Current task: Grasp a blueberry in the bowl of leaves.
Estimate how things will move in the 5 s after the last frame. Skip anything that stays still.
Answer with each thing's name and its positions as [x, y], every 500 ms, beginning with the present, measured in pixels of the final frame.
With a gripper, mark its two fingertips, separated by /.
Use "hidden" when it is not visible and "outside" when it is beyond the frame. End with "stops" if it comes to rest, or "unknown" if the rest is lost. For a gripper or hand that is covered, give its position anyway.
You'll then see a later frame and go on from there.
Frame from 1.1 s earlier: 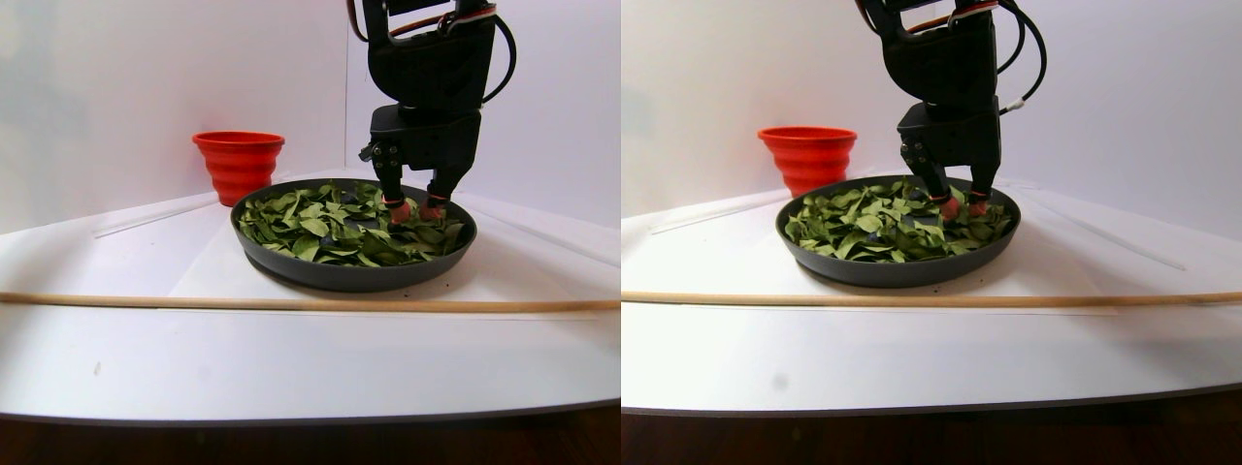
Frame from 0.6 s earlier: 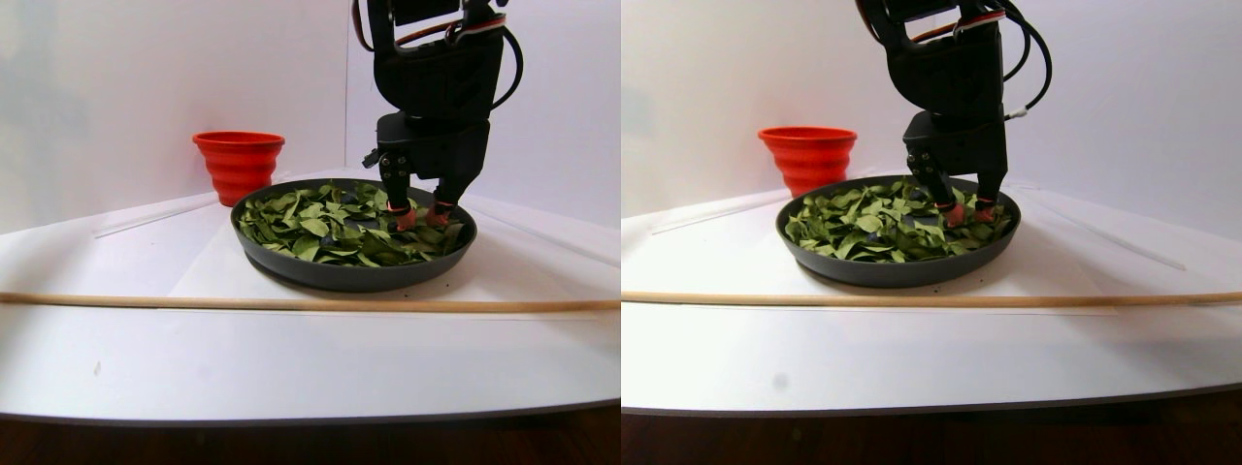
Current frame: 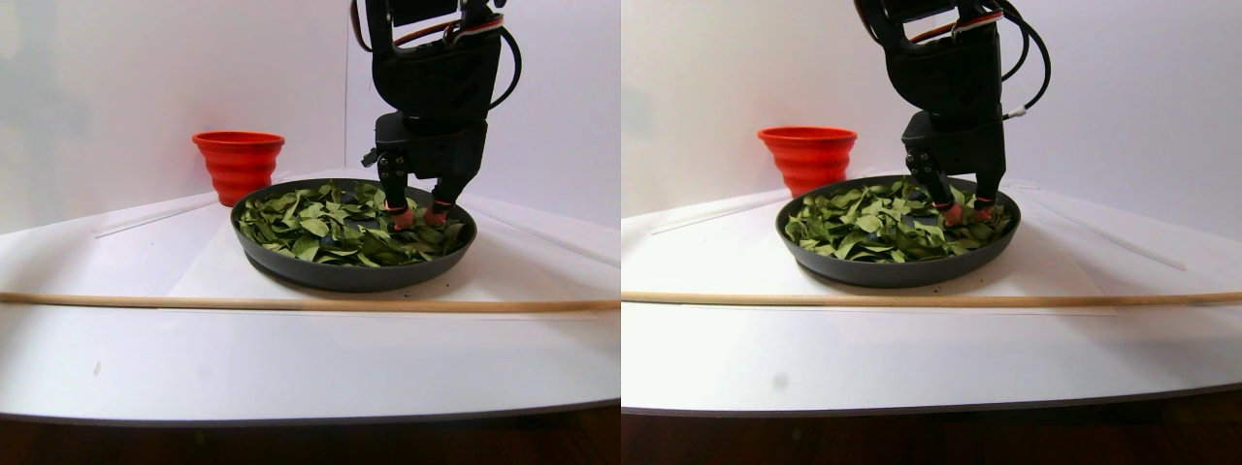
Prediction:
gripper: [400, 229]/[435, 227] [390, 227]/[427, 227] [378, 218]/[416, 218] [371, 217]/[413, 217] [371, 220]/[413, 219] [372, 227]/[413, 225] [374, 229]/[415, 227] stops

